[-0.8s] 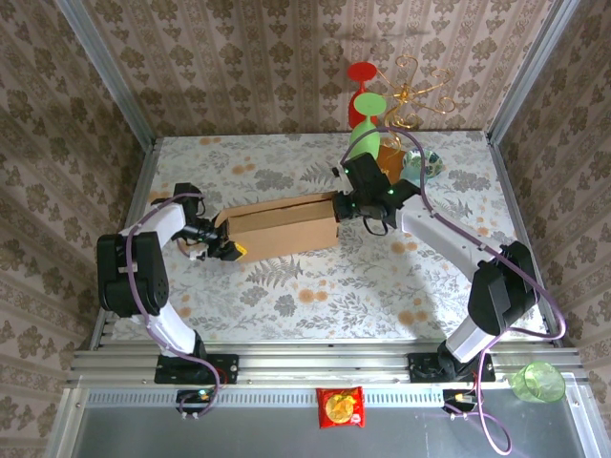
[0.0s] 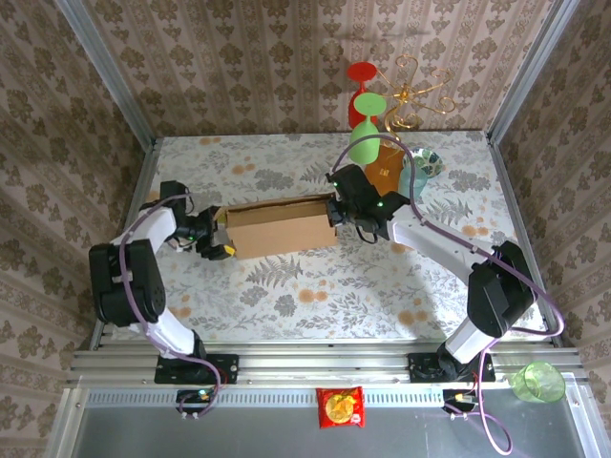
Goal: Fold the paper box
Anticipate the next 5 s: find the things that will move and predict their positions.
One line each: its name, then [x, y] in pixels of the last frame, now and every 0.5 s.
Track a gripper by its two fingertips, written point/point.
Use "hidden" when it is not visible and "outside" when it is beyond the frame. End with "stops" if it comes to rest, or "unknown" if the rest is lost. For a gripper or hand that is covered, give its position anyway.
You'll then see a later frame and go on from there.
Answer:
robot's left gripper: [233, 250]/[230, 224] [193, 239]/[199, 220] [200, 213]/[218, 213] [211, 216]/[219, 216] [208, 209]/[222, 211] [215, 207]/[221, 208] [216, 208]/[221, 208] [221, 209]/[221, 209] [223, 208]/[224, 208] [225, 206]/[226, 206] [225, 212]/[225, 212]

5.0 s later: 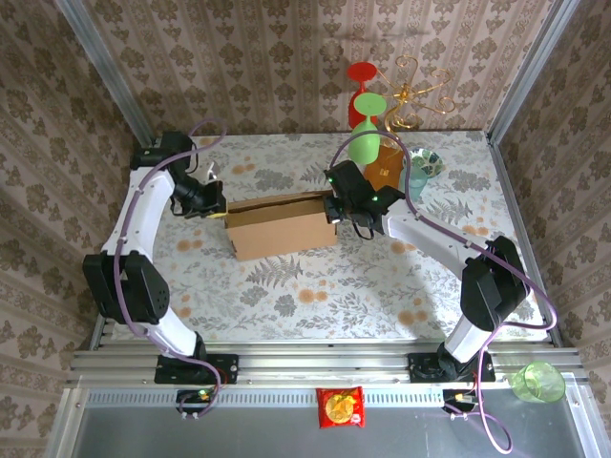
brown cardboard box: [282, 224] [283, 225] [287, 226] [291, 227] [293, 226] [294, 224] [293, 224] [296, 227] [314, 246] [322, 254] [322, 254]
robot's left gripper: [225, 213]/[225, 213] [227, 217]/[227, 217] [230, 224]/[230, 224] [234, 223]/[234, 223] [235, 222]/[235, 222] [226, 227]/[242, 224] [229, 218]/[241, 208] [239, 220]/[242, 218] [238, 251]/[253, 239] [185, 228]/[212, 205] [170, 242]/[205, 237]
robot's right gripper: [334, 203]/[334, 203] [334, 204]/[335, 204] [335, 208]/[345, 206] [338, 205]/[358, 218] [337, 197]/[347, 219] [341, 204]/[346, 217] [341, 206]/[344, 216] [344, 206]/[347, 213] [374, 246]/[385, 255] [406, 210]/[441, 223] [406, 235]/[441, 232]

